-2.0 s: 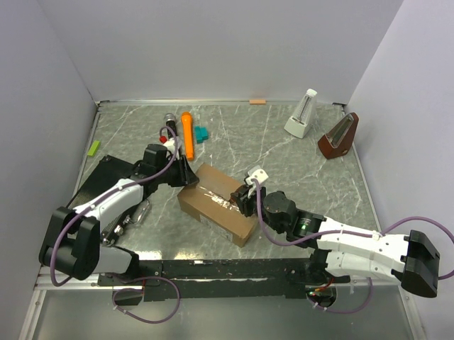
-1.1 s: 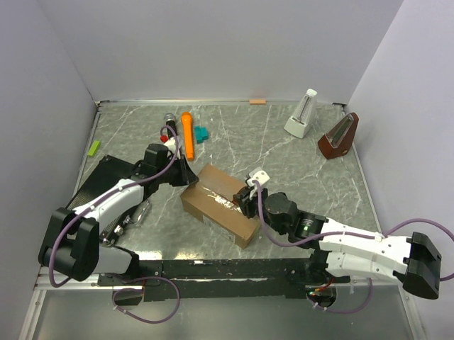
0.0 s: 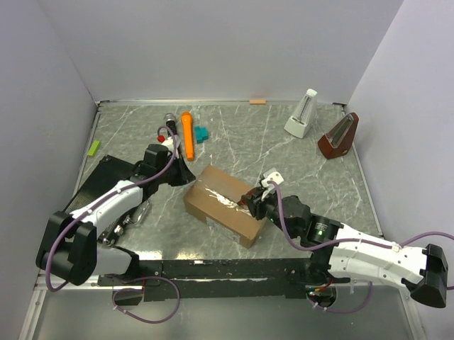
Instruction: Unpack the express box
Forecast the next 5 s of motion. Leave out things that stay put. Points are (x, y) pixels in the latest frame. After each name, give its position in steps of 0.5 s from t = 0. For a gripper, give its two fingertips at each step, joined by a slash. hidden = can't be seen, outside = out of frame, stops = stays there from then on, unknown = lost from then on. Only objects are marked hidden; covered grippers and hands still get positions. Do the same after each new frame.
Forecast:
brown cardboard box: (226, 206) (230, 208) (230, 208) (230, 208) (230, 208) (230, 208) (231, 208) (235, 210) (240, 210) stops
red and black utility knife: (251, 198) (255, 200) (255, 201) (254, 201) (254, 201) (255, 201) (256, 200) (259, 202) (263, 203) (269, 195) (275, 186)
robot's left gripper: (193, 178)/(194, 178) (186, 183)/(187, 183) (194, 178)/(207, 178) (198, 188)/(205, 189) (205, 187)/(205, 187) (202, 185)/(202, 185) (200, 183)/(200, 183) (195, 183)/(195, 183) (182, 186)/(190, 185) (195, 175)/(212, 176) (194, 174)/(211, 175)
robot's right gripper: (243, 196)/(247, 193) (247, 198)/(252, 195) (246, 198)/(250, 195) (244, 199)/(249, 196) (245, 200)/(249, 197) (246, 199)/(250, 196) (247, 198)/(251, 195) (252, 200)/(256, 197) (256, 200)/(261, 197) (254, 200)/(258, 197) (266, 183)/(271, 181)

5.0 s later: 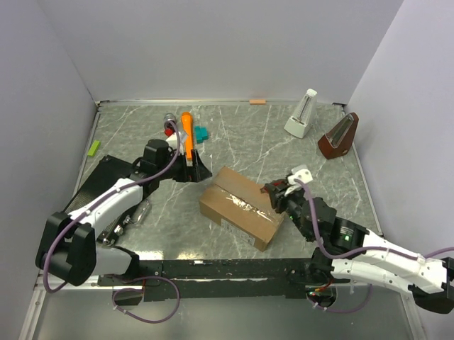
brown cardboard box: (242, 208) (242, 208) (238, 208) (229, 206) (223, 205) stops
red and black utility knife: (275, 186) hidden hidden hidden (268, 202) (269, 194) (259, 190) (251, 192) (249, 195) (250, 196) (254, 197)
robot's left gripper: (194, 174)/(211, 175) (189, 176)/(206, 175) (183, 177)/(200, 174) (186, 178)/(203, 174) (202, 176)/(212, 173) (220, 186)/(228, 184) (219, 185)/(227, 182) (219, 185)/(228, 182) (219, 185)/(228, 182) (217, 183)/(226, 179) (215, 182)/(225, 177)
robot's right gripper: (266, 183)/(271, 181) (293, 186)/(298, 186) (290, 201)/(295, 201) (275, 208)/(280, 208) (269, 202)/(274, 202) (266, 185)/(271, 183) (248, 183)/(252, 179) (237, 192)/(240, 187) (237, 195)/(240, 191) (240, 197)/(243, 193) (243, 198)/(246, 194)

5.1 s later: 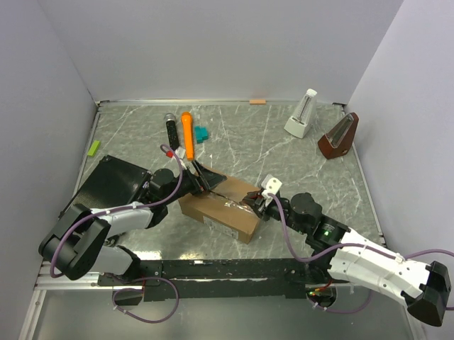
red and black utility knife: (255, 197) (258, 198) (260, 199) (262, 200) (262, 200) (264, 202) (264, 197) (253, 197) (250, 197) (252, 198) (256, 201)
robot's right gripper: (244, 198)/(247, 194) (247, 198)/(251, 194) (250, 199)/(253, 195) (253, 199)/(256, 195) (254, 199)/(258, 196) (257, 199)/(261, 196) (262, 197)/(266, 193) (241, 198)/(244, 193) (239, 197)/(242, 192) (242, 200)/(245, 195) (246, 201)/(250, 196)

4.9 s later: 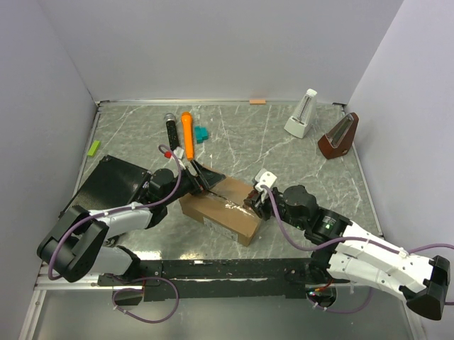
red and black utility knife: (255, 200) (259, 202) (263, 203) (265, 205) (265, 206) (263, 207) (264, 207) (276, 214) (279, 210) (276, 216) (273, 216)
robot's left gripper: (214, 182)/(224, 176) (213, 182)/(223, 176) (211, 181)/(221, 174) (210, 181)/(221, 174) (210, 181)/(220, 173) (208, 181)/(219, 172) (207, 180)/(218, 171) (205, 178)/(216, 170) (201, 173)/(215, 167) (176, 173)/(193, 163) (175, 191)/(191, 180)
robot's right gripper: (245, 200)/(248, 195) (250, 204)/(253, 200) (254, 206)/(258, 201) (258, 206)/(261, 202) (257, 207)/(260, 202) (258, 205)/(262, 202) (259, 204)/(263, 201) (271, 213)/(275, 209) (275, 206)/(280, 204) (275, 211)/(280, 210) (268, 212)/(273, 212)

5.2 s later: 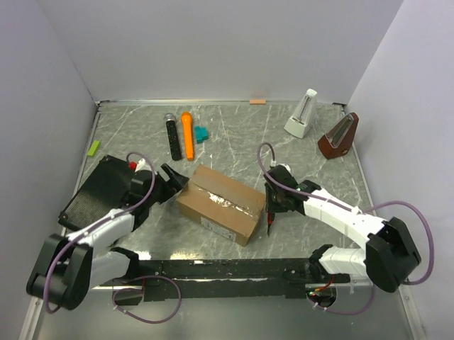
red and black utility knife: (271, 215) (263, 201) (263, 186) (263, 178) (256, 180) (255, 180) (254, 182) (254, 183) stops
robot's left gripper: (174, 190)/(189, 180) (164, 195)/(177, 183) (155, 199)/(169, 185) (189, 165)/(199, 159) (227, 176)/(230, 184) (241, 191)/(241, 202) (248, 191)/(247, 199) (249, 197)/(249, 198) (250, 199)/(250, 200) (253, 200)/(252, 201) (254, 200)/(253, 202)
robot's right gripper: (266, 209)/(271, 208) (258, 196)/(263, 196) (260, 179)/(265, 178) (256, 165)/(260, 164) (244, 180)/(246, 177) (243, 180)/(245, 177) (243, 182)/(244, 180) (243, 184)/(244, 182) (241, 184)/(245, 177) (240, 179)/(242, 175) (241, 181)/(242, 179)

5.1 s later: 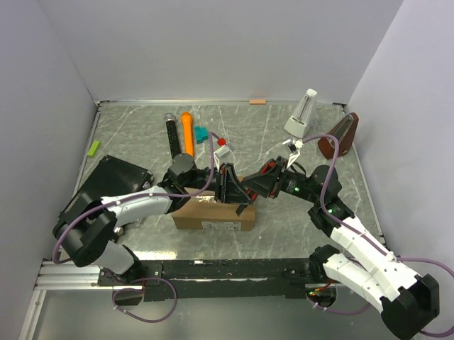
red and black utility knife: (258, 185) (264, 185) (283, 181) (283, 186) (283, 186) (283, 188) (280, 185) (278, 180) (277, 178) stops
robot's left gripper: (253, 201)/(253, 202) (250, 193)/(253, 202) (212, 176)/(229, 183) (192, 177)/(214, 183) (203, 176)/(223, 185) (218, 203)/(234, 224) (219, 199)/(234, 219) (225, 200)/(238, 221) (227, 199)/(240, 220) (228, 198)/(242, 219) (229, 198)/(244, 218)
robot's right gripper: (241, 181)/(242, 179) (251, 176)/(253, 175) (282, 168)/(285, 169) (284, 172)/(286, 175) (287, 173)/(289, 175) (285, 176)/(288, 178) (284, 168)/(286, 170) (281, 164)/(283, 166) (276, 165)/(279, 167) stops

